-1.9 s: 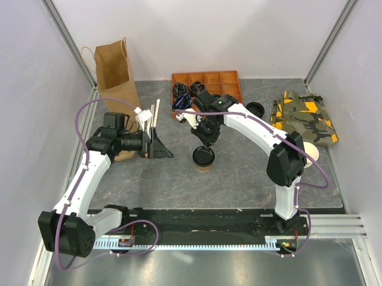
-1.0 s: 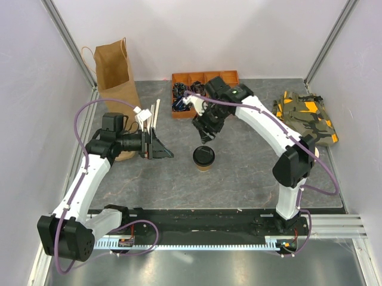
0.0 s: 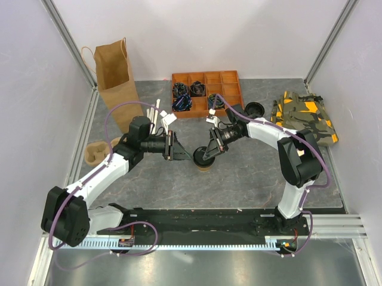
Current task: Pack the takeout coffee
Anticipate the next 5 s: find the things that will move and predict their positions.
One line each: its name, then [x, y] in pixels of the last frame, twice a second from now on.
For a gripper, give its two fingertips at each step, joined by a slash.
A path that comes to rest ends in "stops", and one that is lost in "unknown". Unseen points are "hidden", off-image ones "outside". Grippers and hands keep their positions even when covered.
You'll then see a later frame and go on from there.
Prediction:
robot's left gripper: [191, 157]/[193, 158] [196, 151]/[198, 153] [199, 155]/[200, 156] stops
robot's right gripper: [204, 159]/[204, 159] [204, 159]/[204, 159] [205, 158]/[205, 158] [205, 156]/[205, 156] [213, 137]/[215, 136] [212, 151]/[213, 150] [214, 145]/[217, 144] [216, 156]/[218, 156] [217, 151]/[219, 151] [213, 149]/[215, 149] [214, 150]/[216, 150]

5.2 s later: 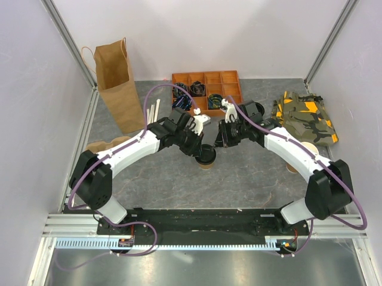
robot's left gripper: [200, 154]/[201, 155] [197, 154]/[199, 155] [199, 149]/[200, 150] [201, 146]/[202, 147] [202, 153]/[203, 154] [201, 152]/[203, 153] [204, 150]/[206, 151] [202, 159]/[204, 160] [201, 146]/[208, 151] [179, 162]/[191, 168] [190, 169]/[197, 171]
robot's right gripper: [214, 147]/[216, 146] [208, 148]/[210, 148] [210, 156]/[211, 155] [210, 155]/[210, 155] [210, 155]/[211, 155] [209, 156]/[210, 156] [209, 151]/[210, 151] [210, 151]/[211, 151] [207, 144]/[213, 144] [209, 159]/[224, 152] [208, 168]/[223, 161]

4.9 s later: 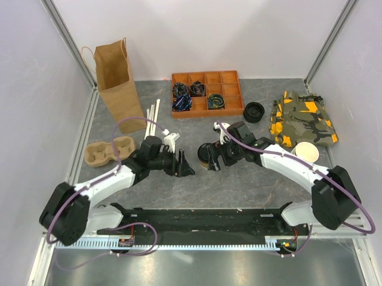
paper coffee cup with black lid: [207, 155] [210, 152] [215, 140] [221, 127] stops
robot's left gripper: [186, 170]/[194, 172] [201, 162]/[204, 162] [211, 150]/[214, 150] [219, 139]/[222, 138] [209, 142]/[216, 143] [139, 136]/[149, 145] [117, 149]/[122, 157] [120, 149]/[124, 157] [121, 149]/[125, 157] [128, 149]/[131, 156] [129, 151]/[130, 152]
robot's right gripper: [209, 168]/[224, 161] [208, 166]/[223, 160] [219, 153]/[235, 150] [224, 140]/[240, 139] [221, 131]/[236, 130] [195, 146]/[208, 139] [162, 149]/[172, 145] [147, 152]/[154, 152] [143, 150]/[148, 151] [141, 152]/[145, 153] [139, 152]/[143, 153]

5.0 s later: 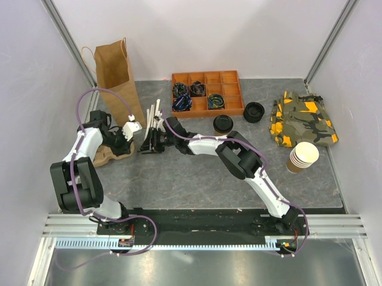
brown pulp cup carrier: [109, 151] [110, 152] [111, 153] [111, 155] [112, 156] [112, 156] [113, 157] [114, 158] stops
robot's left gripper: [129, 151]/[130, 152] [129, 150]/[129, 150] [130, 150]/[130, 150] [130, 150]/[130, 150] [127, 144]/[134, 153] [131, 147]/[135, 153] [131, 151]/[133, 153] [128, 149]/[128, 149] [125, 141]/[125, 141] [124, 136]/[124, 136] [129, 144]/[129, 144]
robot's right gripper: [139, 152]/[143, 153] [138, 152]/[143, 153] [135, 151]/[141, 152] [136, 152]/[141, 153] [136, 152]/[140, 153] [136, 152]/[141, 153] [136, 152]/[141, 153] [135, 152]/[140, 153] [135, 153]/[140, 154] [134, 152]/[142, 154] [147, 142]/[156, 145]

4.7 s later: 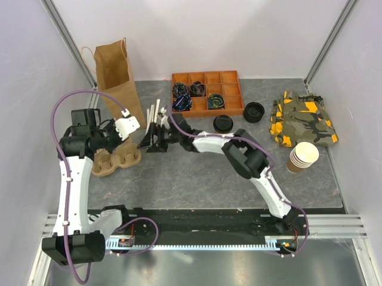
brown pulp cup carrier: [107, 147] [123, 153] [137, 161] [140, 162] [156, 152] [196, 145] [212, 136] [219, 131] [230, 124] [240, 137] [248, 152]
brown paper bag: [119, 88] [119, 88] [119, 88] [119, 88] [119, 88] [119, 88] [119, 88] [121, 88] [129, 89] [140, 87] [151, 100]
robot's left gripper: [125, 138]/[125, 138] [132, 162]/[132, 162] [144, 179]/[144, 179] [147, 182]/[147, 182] [144, 164]/[143, 181] [120, 96]/[136, 112] [115, 84]/[128, 97] [115, 86]/[121, 94] [112, 72]/[112, 72] [117, 61]/[117, 61] [128, 73]/[128, 73]
robot's right gripper: [139, 148]/[148, 151] [165, 139]/[174, 138] [153, 157]/[161, 155] [152, 161]/[152, 161] [172, 148]/[172, 148] [209, 140]/[209, 140] [226, 135]/[226, 135] [233, 129]/[233, 129] [244, 119]/[244, 119] [252, 143]/[252, 143] [262, 148]/[262, 148]

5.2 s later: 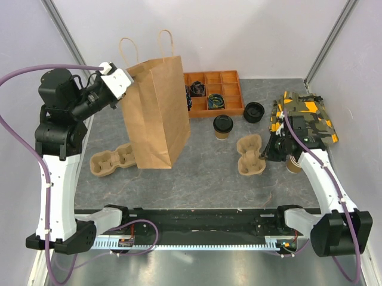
brown pulp cup carrier: [251, 155] [245, 160] [244, 162] [244, 162] [244, 162] [243, 163] [233, 161] [236, 158] [245, 127] [258, 89] [238, 58]
brown paper bag: [156, 111] [171, 124] [181, 144] [183, 148] [185, 150] stops
robot's left gripper: [134, 77]/[134, 77] [151, 96]/[151, 96] [163, 138]/[163, 138] [162, 149]/[165, 163] [159, 141]/[165, 162] [154, 120]/[166, 137] [163, 80]/[176, 96] [162, 75]/[174, 91] [170, 79]/[181, 94] [163, 87]/[176, 102] [154, 101]/[168, 116]
robot's right gripper: [261, 157]/[261, 157] [251, 162]/[258, 167] [250, 147]/[265, 151] [246, 136]/[257, 131] [245, 141]/[250, 133] [245, 147]/[248, 142] [246, 145]/[246, 145] [249, 139]/[249, 139] [263, 107]/[263, 107] [288, 75]/[288, 75] [272, 38]/[272, 38]

